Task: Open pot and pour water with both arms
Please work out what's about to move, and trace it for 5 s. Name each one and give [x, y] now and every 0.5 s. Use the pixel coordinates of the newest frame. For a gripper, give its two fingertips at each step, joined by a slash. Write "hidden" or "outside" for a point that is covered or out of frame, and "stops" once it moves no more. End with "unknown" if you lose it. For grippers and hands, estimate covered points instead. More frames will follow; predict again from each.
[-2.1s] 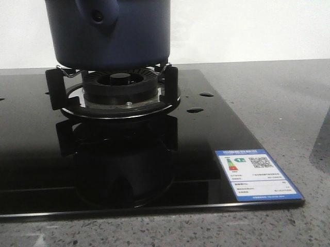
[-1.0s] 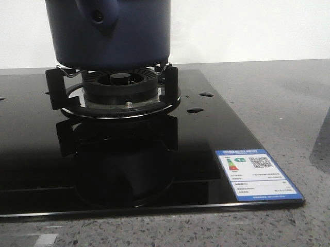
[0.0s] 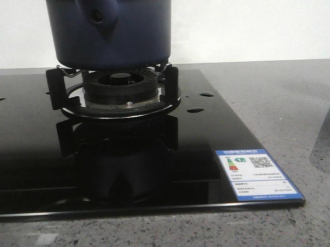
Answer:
light blue cup: hidden hidden hidden hidden hidden [324, 34] [294, 9] hidden hidden hidden hidden
right gripper: outside outside outside [325, 74]/[329, 74] [323, 73]/[329, 73] [310, 43]/[329, 42] [261, 1]/[309, 0] outside outside outside outside

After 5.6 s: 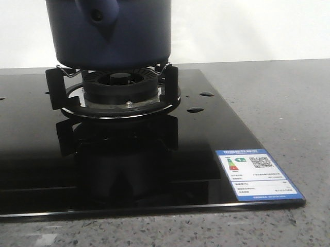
right gripper: outside outside outside outside outside [322, 59]/[329, 59] [316, 70]/[329, 69] [320, 70]/[329, 69] [327, 66]/[329, 66] outside outside

